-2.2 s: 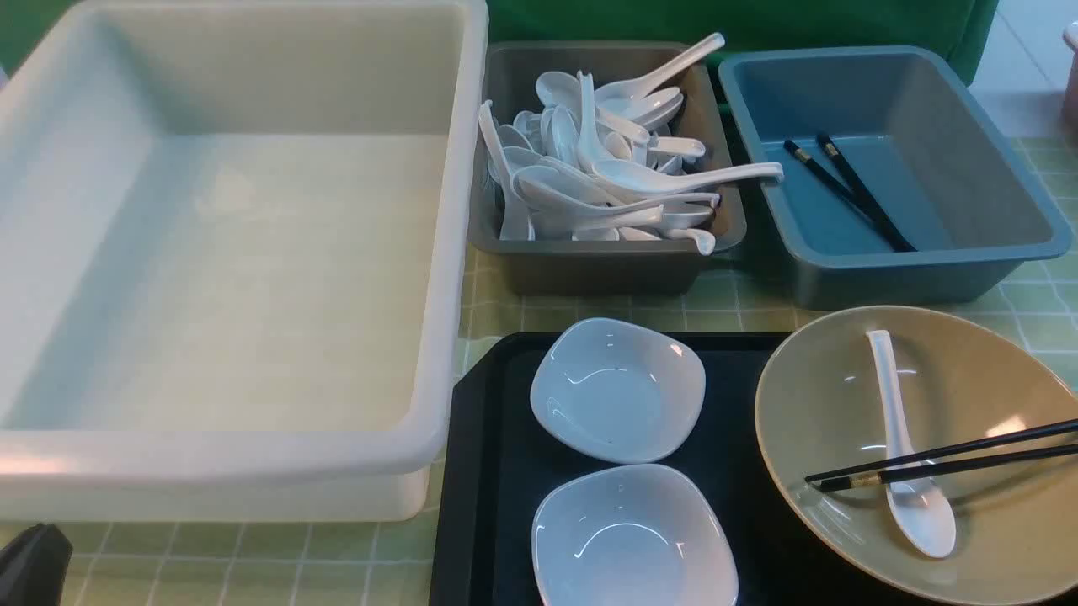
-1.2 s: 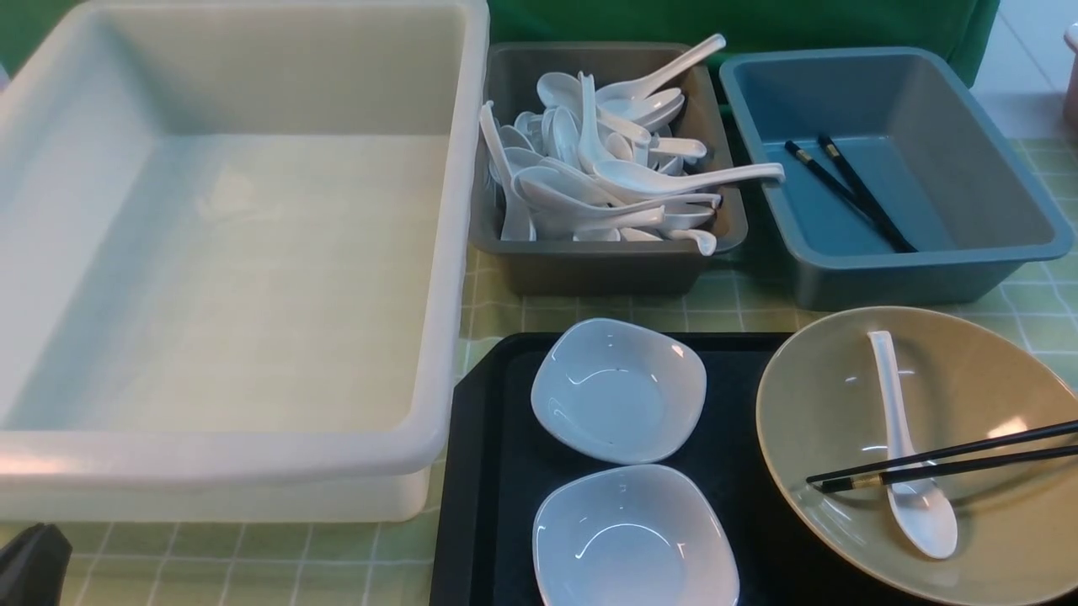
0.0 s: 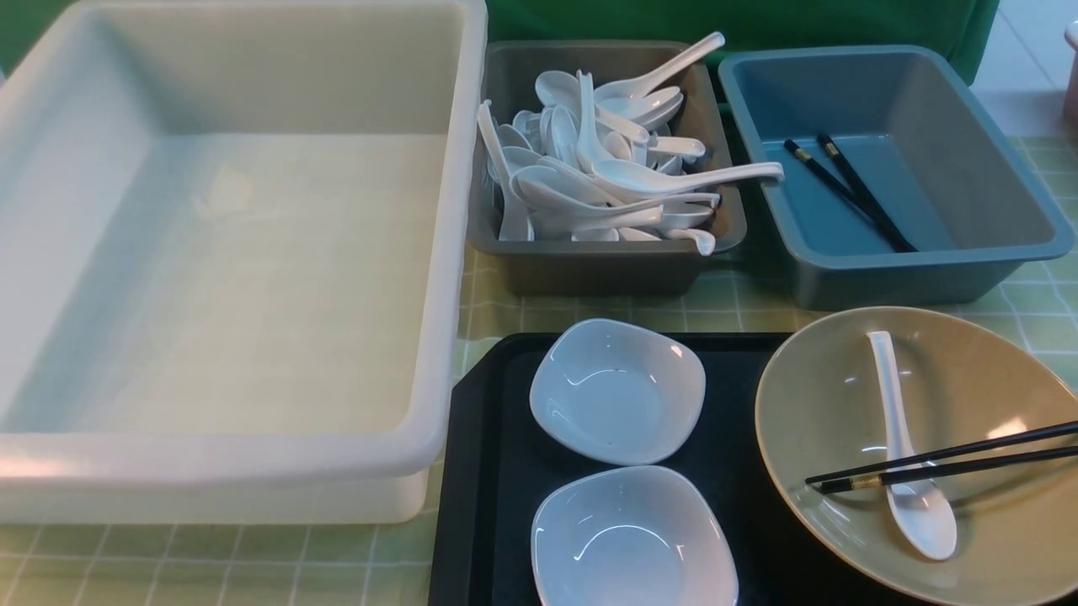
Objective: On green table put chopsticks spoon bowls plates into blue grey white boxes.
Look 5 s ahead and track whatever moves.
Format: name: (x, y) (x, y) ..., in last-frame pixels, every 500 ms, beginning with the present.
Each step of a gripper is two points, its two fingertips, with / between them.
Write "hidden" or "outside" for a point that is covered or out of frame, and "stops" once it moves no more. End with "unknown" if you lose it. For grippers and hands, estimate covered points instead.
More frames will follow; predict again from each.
pair of black chopsticks: (950, 458) (950, 458) (950, 458) (949, 454) (948, 443) (947, 432) (914, 341) (874, 231) (840, 159) (829, 197) (824, 200)
robot's left gripper: outside outside (319, 268)/(319, 268) (476, 354)/(476, 354) (473, 357)/(473, 358) (473, 357)/(473, 358) (483, 266)/(483, 266) (590, 283)/(590, 283) (593, 273)/(594, 274) (587, 283)/(587, 283) (478, 231)/(479, 232)
robot's right gripper: outside outside outside (1014, 416)/(1011, 358) (971, 454)/(962, 395) (965, 421)/(964, 414) (905, 239)/(909, 234) (873, 56)/(878, 54) (835, 134)/(840, 133) (908, 94)/(949, 97) (1009, 52)/(1076, 50)

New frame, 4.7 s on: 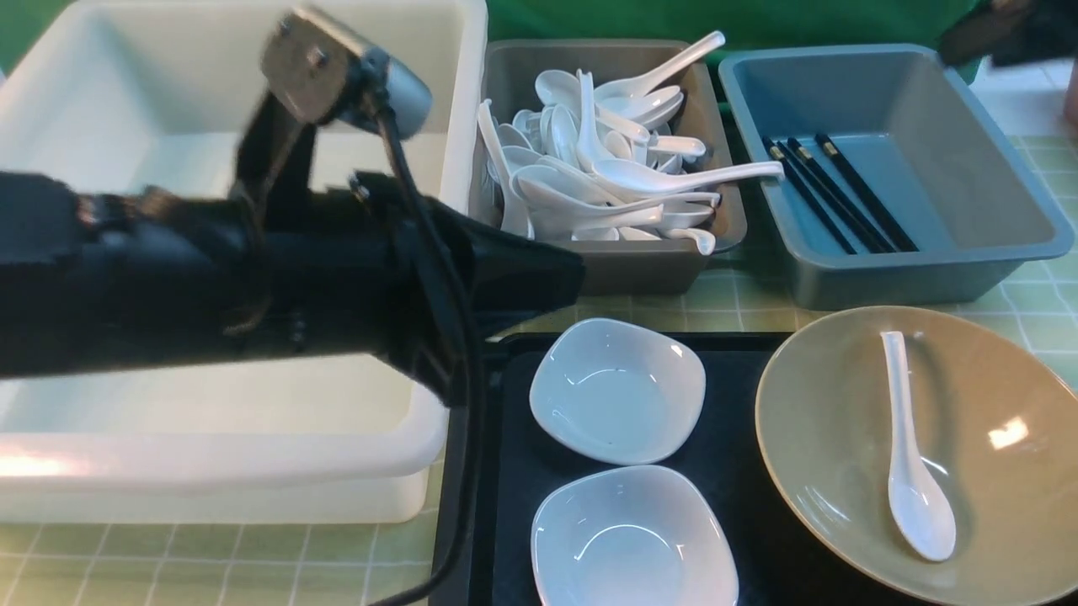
white soup spoon: (911, 458) (911, 458) (871, 368) (803, 218) (732, 129) (656, 130) (595, 131) (595, 131) (595, 131) (595, 131) hidden
large tan bowl: (935, 454) (935, 454) (935, 454) (935, 454) (935, 454) (935, 454) (935, 454) (935, 454) (935, 454) (929, 460) (711, 222)
robot's left gripper: (566, 274)/(567, 274) (405, 234)/(405, 234) (390, 239)/(390, 239) (397, 246)/(398, 246) (401, 228)/(402, 228) (403, 251)/(403, 252) (440, 260)/(440, 261) (693, 350)/(739, 369) (740, 396)/(799, 411) (784, 408)/(787, 409) (651, 165)/(653, 164)
robot's right gripper: (972, 11)/(1022, 18) (951, 244)/(1020, 238) (875, 380)/(929, 377) (871, 270)/(886, 269) outside (613, 13)/(646, 12) outside (1015, 211)/(1018, 208) outside outside outside

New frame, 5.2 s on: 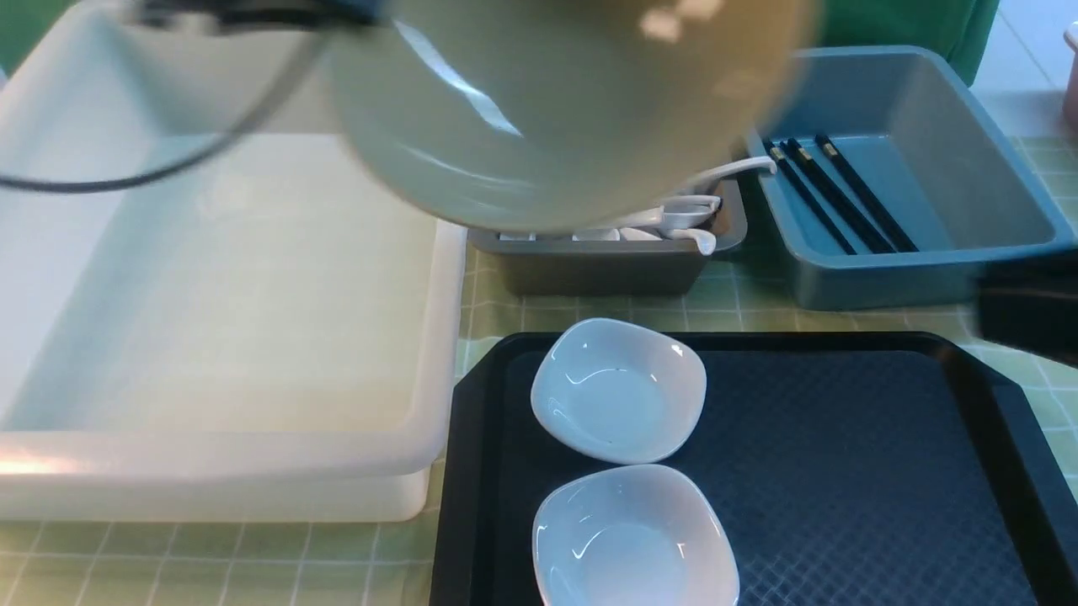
large tan bowl: (569, 61) (205, 264) (240, 294) (268, 319) (269, 322) stops
robot's left gripper: (359, 22)/(361, 20) (47, 262)/(49, 261) (118, 310)/(120, 309) (135, 325)/(137, 323) (150, 336)/(152, 335) (137, 356)/(142, 354) (65, 333)/(127, 307) (300, 211)/(370, 216) (571, 304)/(637, 331) (547, 338)/(608, 364) (563, 381)/(589, 392)
robot's right gripper: (1008, 210)/(1013, 201) (851, 128)/(855, 121) (751, 208)/(754, 200) (744, 169)/(750, 159) (747, 150)/(754, 137) (749, 151)/(757, 135) (752, 129)/(762, 111) (824, 222)/(837, 203) (924, 210)/(943, 186) (925, 219)/(947, 192) (924, 222)/(948, 192)

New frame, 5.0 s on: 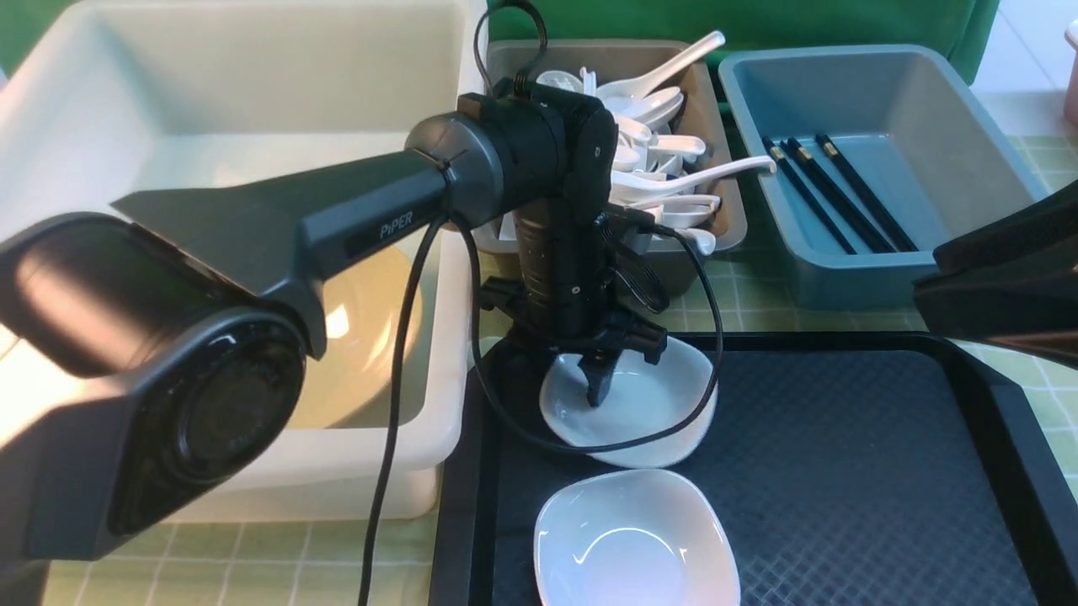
large tan bowl: (264, 328) (264, 328) (264, 328) (264, 328) (264, 328) (264, 328) (261, 329) (241, 333) stops
small white dish: (628, 397) (450, 297) (272, 197) (21, 211) (19, 304) (48, 347) (49, 359) (37, 370) stops
small white dish: (637, 556) (639, 558) (641, 561) (642, 562) (642, 562) (642, 562) (642, 562) (642, 562) (642, 562) (642, 562) (652, 466)
large white plastic box: (229, 251) (229, 251) (229, 251) (229, 251) (229, 251) (229, 251) (226, 251) (207, 256) stops
robot's left gripper: (559, 380)/(593, 394) (614, 333)/(616, 333) (360, 57)/(362, 56) outside outside outside outside/(7, 352) outside (226, 142)/(288, 141) (553, 421)/(592, 472) (559, 487)/(595, 533)
robot's right gripper: (924, 222)/(948, 192) (924, 222)/(949, 190) (841, 130)/(843, 126) (516, 190)/(518, 186) (496, 221)/(497, 217) (495, 222)/(497, 217) (493, 213)/(496, 206) (509, 212)/(512, 203) (661, 186)/(666, 175) (829, 225)/(837, 209) (845, 239)/(853, 220)

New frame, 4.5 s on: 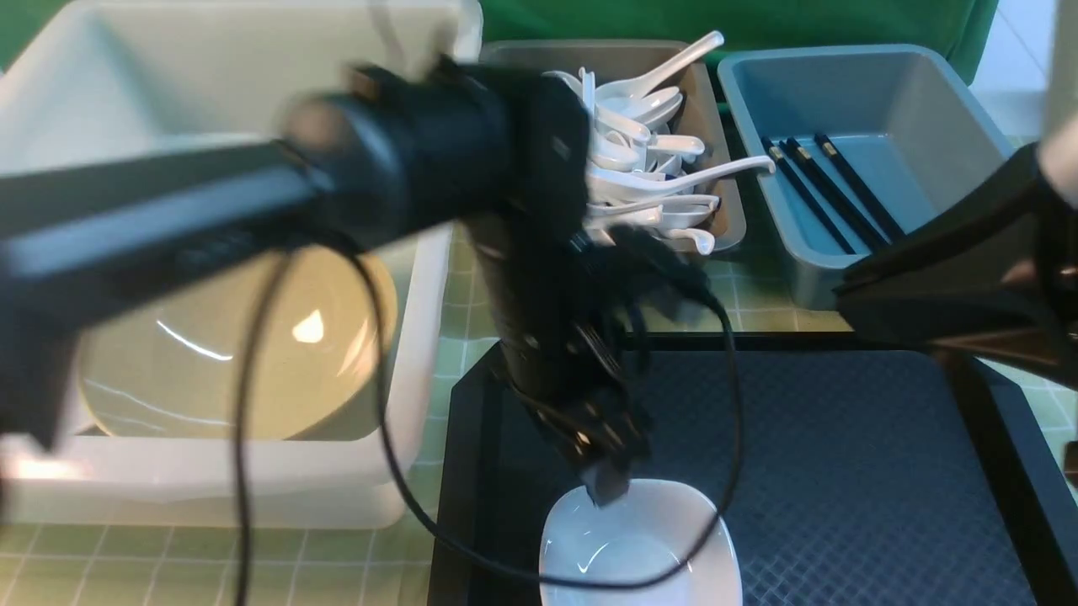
small white dish: (642, 562) (652, 460) (663, 357) (315, 155) (0, 264) (8, 330) (24, 355) (37, 365) stops
robot's left gripper: (558, 429)/(597, 482) (563, 491)/(595, 531) (624, 381)/(626, 382) (222, 148)/(224, 147) outside outside outside outside (252, 84)/(274, 82) (165, 222)/(165, 222) (96, 550)/(96, 550)
robot's right gripper: (834, 223)/(842, 207) (845, 240)/(853, 221) (837, 208)/(846, 188) (664, 188)/(666, 182) (568, 192)/(569, 189) (566, 186)/(567, 182) (564, 184)/(567, 178) (592, 137)/(596, 129) (841, 68)/(851, 64) outside outside

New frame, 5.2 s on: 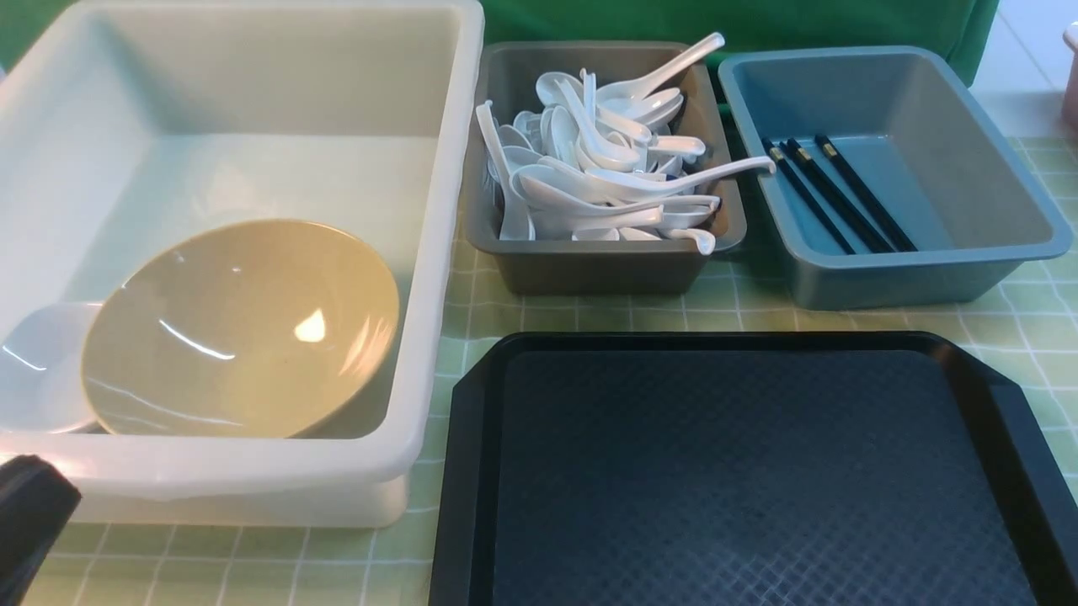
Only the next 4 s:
robot's left gripper: (45, 483)/(45, 483) (93, 507)/(93, 507) (116, 556)/(116, 556) (102, 554)/(102, 554) stops

